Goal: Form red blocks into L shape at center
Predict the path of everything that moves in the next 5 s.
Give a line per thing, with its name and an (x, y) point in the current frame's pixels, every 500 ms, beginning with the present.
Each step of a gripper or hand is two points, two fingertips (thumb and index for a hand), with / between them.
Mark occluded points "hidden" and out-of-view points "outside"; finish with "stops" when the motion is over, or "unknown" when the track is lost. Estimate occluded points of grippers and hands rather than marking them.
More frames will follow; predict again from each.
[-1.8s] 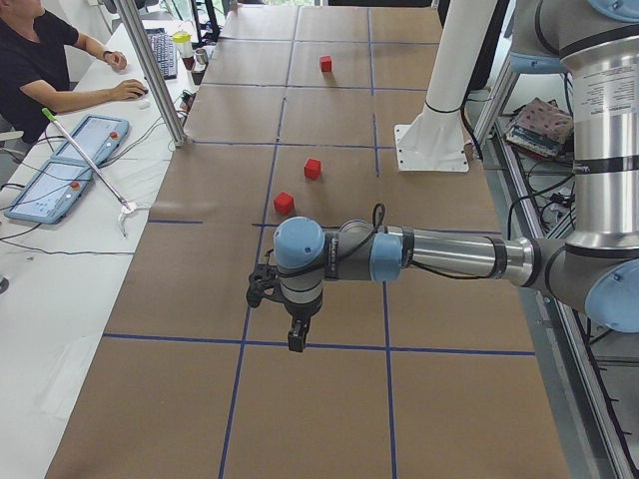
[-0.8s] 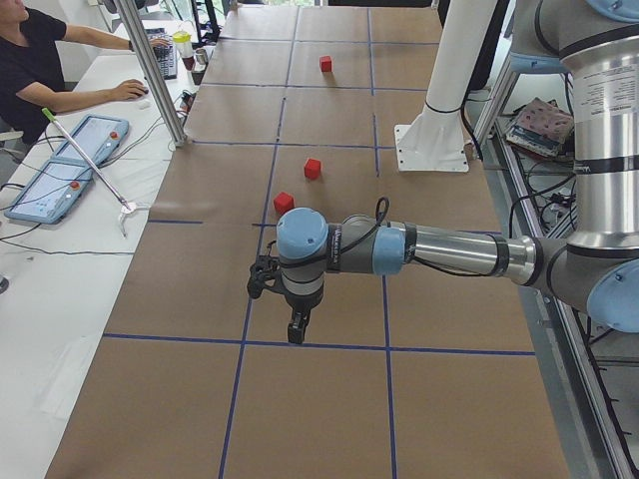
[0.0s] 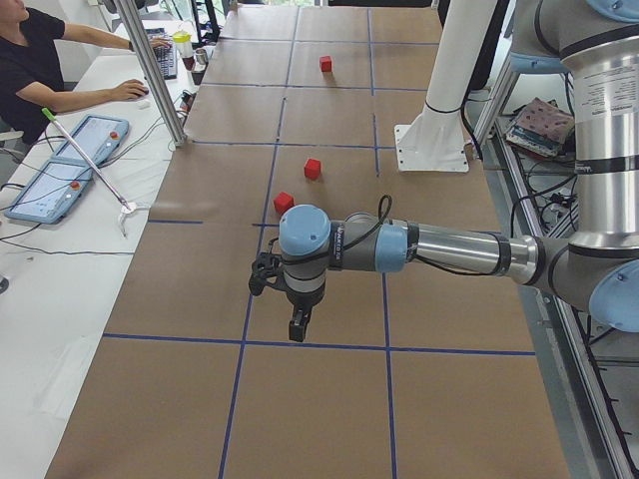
red cube: (326, 64) (326, 64) (326, 64) (326, 64) (326, 64) (326, 64) (326, 64) (327, 70) (331, 92) (333, 109) (334, 122)
hand on the left: (160, 47)/(171, 44) (151, 53)/(161, 53) (143, 59)/(152, 61) (135, 66)/(143, 70) (135, 66)/(143, 70) (119, 65)/(118, 69) (102, 64)/(93, 68) (84, 64)/(70, 68) (61, 67)/(50, 67) (52, 68)/(42, 67) (53, 68)/(43, 67)
hand on the right: (137, 85)/(147, 89) (137, 85)/(147, 89) (137, 85)/(147, 89) (137, 85)/(147, 89) (137, 85)/(147, 89) (127, 76)/(138, 80) (117, 66)/(129, 70) (110, 60)/(123, 64) outside outside outside
robot's right gripper: (334, 8)/(334, 0) (331, 22)/(328, 14) (333, 41)/(329, 33) (331, 55)/(327, 46) (328, 61)/(324, 52) (329, 66)/(324, 57) (328, 71)/(324, 61) (326, 70)/(325, 65) (329, 93)/(329, 88) (331, 127)/(333, 120) (330, 142)/(332, 135)

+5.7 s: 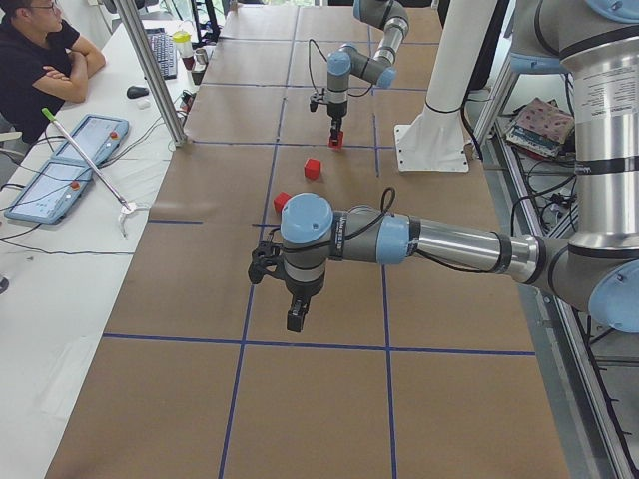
robot's left gripper: (298, 326)/(309, 292) (298, 327)/(309, 292) (298, 327)/(309, 293) (299, 324)/(310, 290) (294, 288)/(307, 257) (293, 219)/(304, 193) (295, 178)/(307, 157) (307, 172)/(316, 155) (309, 173)/(318, 158) (306, 173)/(315, 158) (304, 170)/(310, 161)
robot's right gripper: (333, 146)/(335, 139) (335, 147)/(336, 140) (335, 148)/(337, 140) (334, 145)/(336, 133) (333, 112)/(334, 104) (326, 88)/(328, 81) (325, 79)/(325, 71) stops

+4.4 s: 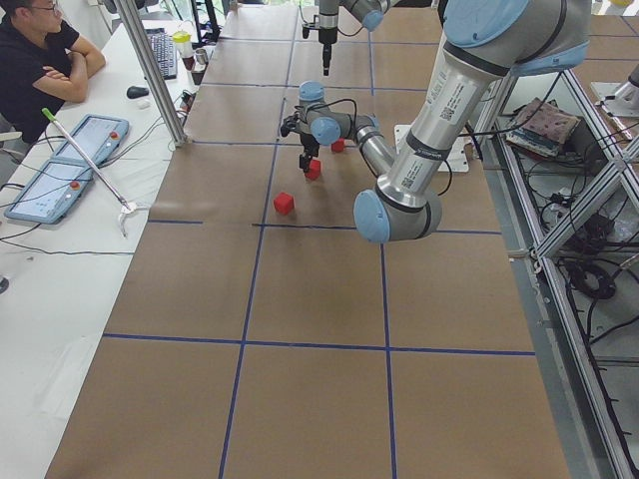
red cube: (313, 169) (314, 159) (315, 149) (316, 140) (322, 140) stops
robot's left gripper: (307, 173)/(316, 157) (305, 173)/(311, 164) (303, 158)/(308, 149) (313, 144)/(316, 135) (321, 144)/(323, 136) (321, 144)/(323, 136) (322, 144)/(324, 136) (322, 145)/(324, 137) (322, 144)/(324, 136) (322, 144)/(325, 136) (322, 143)/(326, 129)

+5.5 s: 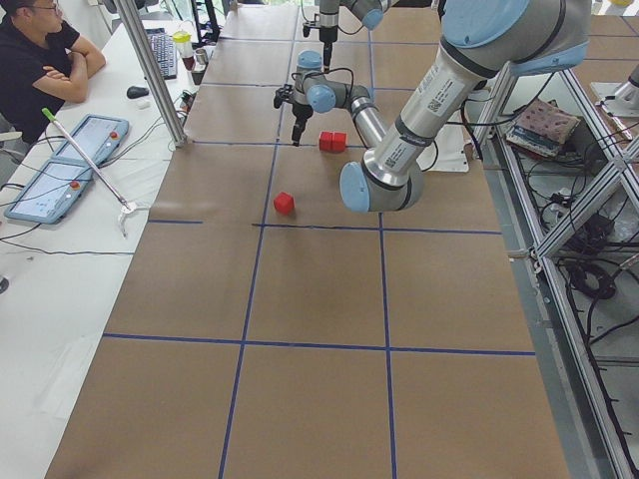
red cube: (284, 204) (284, 204) (284, 204) (284, 204) (284, 204) (285, 203) (287, 188) (295, 168) (319, 152) stops
robot's left gripper: (297, 146)/(303, 131) (268, 180)/(281, 165) (263, 201)/(279, 185) (273, 204)/(287, 188) (278, 206)/(292, 190) (279, 208)/(291, 193) (277, 197)/(285, 187) (293, 174)/(295, 164) (321, 160)/(313, 152) (331, 154)/(319, 149) (331, 152)/(318, 150)

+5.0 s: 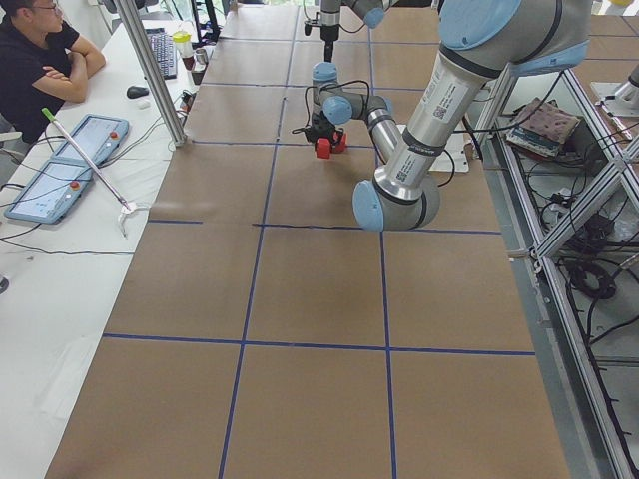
robot's left gripper: (331, 152)/(318, 150) (327, 151)/(313, 150) (331, 151)/(318, 150) (332, 151)/(319, 150) (332, 152)/(319, 151) (332, 151)/(319, 151) (334, 150)/(316, 148) (336, 148)/(314, 146) (332, 147)/(310, 141) (319, 165)/(300, 154) (304, 209)/(292, 190)
robot's right gripper: (328, 74)/(329, 65) (328, 74)/(330, 65) (328, 74)/(330, 65) (328, 74)/(330, 65) (328, 73)/(330, 65) (328, 73)/(330, 65) (328, 73)/(330, 64) (328, 74)/(330, 65) (327, 70)/(329, 62) (320, 53)/(322, 45) (314, 31)/(316, 25)

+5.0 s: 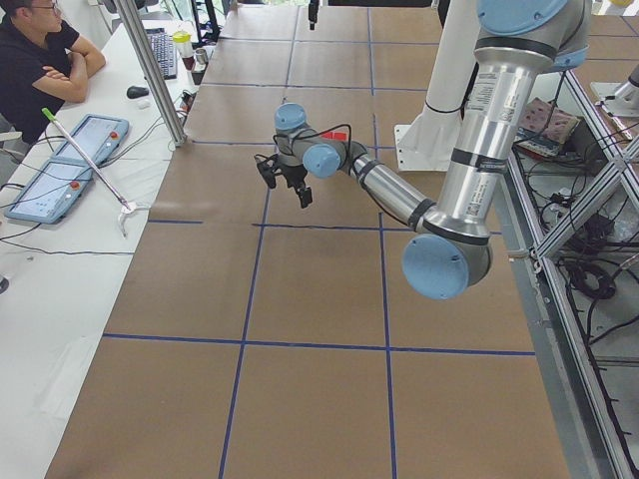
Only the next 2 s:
robot's left gripper: (303, 211)/(291, 192) (278, 272)/(280, 244) (264, 308)/(273, 277) (265, 308)/(271, 276) (260, 313)/(265, 279)
robot's right gripper: (313, 30)/(316, 24) (313, 20)/(315, 13) (316, 11)/(318, 4) stops

